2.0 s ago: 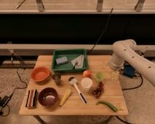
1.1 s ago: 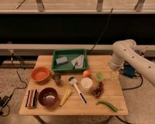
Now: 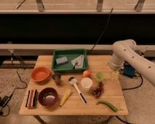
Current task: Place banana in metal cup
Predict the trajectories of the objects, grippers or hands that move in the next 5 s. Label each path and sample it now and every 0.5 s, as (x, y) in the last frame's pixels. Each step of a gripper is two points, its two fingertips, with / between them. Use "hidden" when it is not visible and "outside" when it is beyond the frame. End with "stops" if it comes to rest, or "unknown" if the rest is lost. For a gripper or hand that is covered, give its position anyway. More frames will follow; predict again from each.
robot's right gripper: (111, 82)/(105, 68) (111, 82)/(105, 68) (102, 84)/(94, 69) (91, 85)/(82, 72) (84, 90)/(74, 78) (79, 95)/(68, 83) (76, 98)/(65, 87) (73, 100)/(62, 88) (73, 99)/(62, 88) (70, 97)/(65, 92) (68, 95)/(68, 94)

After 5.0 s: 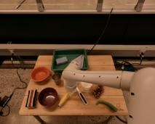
yellow banana: (64, 99) (62, 94) (61, 89) (61, 87) (63, 78) (63, 73) (61, 71) (59, 69) (59, 69) stops
robot's right gripper: (68, 95)/(68, 94) (66, 89)/(65, 89) (65, 85)/(64, 85) (66, 85)/(65, 84) (68, 75)/(68, 74) (67, 68)/(66, 67) (64, 66)/(63, 66) (63, 66)/(62, 65) (62, 65)/(61, 65) (60, 64)/(59, 64) (60, 64)/(59, 64)

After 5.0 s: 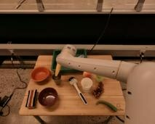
yellow banana: (58, 69) (58, 70) (59, 71) (61, 72) (63, 72) (63, 72) (63, 72) (63, 72) (63, 72) (61, 72) (59, 72)
robot's right gripper: (60, 64)/(59, 64) (63, 68)/(55, 64) (66, 71)/(52, 64) (66, 72)/(52, 65) (67, 71)/(53, 63) (67, 70)/(53, 63) (67, 70)/(53, 63) (67, 72)/(53, 65) (66, 74)/(52, 67) (62, 74)/(55, 70) (60, 73)/(59, 72)

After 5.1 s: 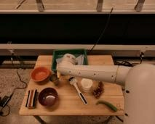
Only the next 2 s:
yellow banana: (59, 72) (59, 70) (57, 69) (54, 71) (52, 73)
robot's right gripper: (60, 73)/(59, 72) (61, 70)/(60, 69) (59, 69)/(58, 68) (55, 71)/(54, 70) (54, 74)/(53, 74)

